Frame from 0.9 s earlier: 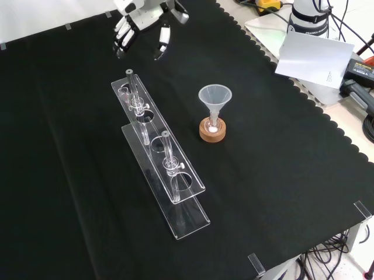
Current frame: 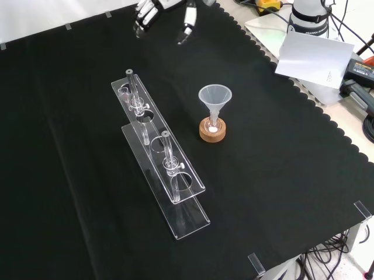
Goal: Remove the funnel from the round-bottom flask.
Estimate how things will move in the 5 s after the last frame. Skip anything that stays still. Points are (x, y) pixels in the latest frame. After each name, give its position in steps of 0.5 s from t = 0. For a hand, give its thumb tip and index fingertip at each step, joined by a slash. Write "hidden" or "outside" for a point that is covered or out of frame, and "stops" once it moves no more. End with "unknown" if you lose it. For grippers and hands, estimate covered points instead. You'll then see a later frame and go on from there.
translucent plastic funnel: (215, 101) (215, 101) (215, 101) (215, 101) (215, 101) (215, 101) (215, 101) (215, 101) (215, 101) (215, 100) (217, 93)
white five-fingered robot hand: (179, 43)/(138, 36) (216, 53)/(165, 49) (241, 65)/(186, 64) (247, 76)/(194, 79) (247, 86)/(194, 93) (245, 93)/(194, 101) (243, 96)/(192, 103) (241, 98)/(190, 104) (238, 99)/(188, 105) (235, 100)/(188, 106) (235, 96)/(192, 100)

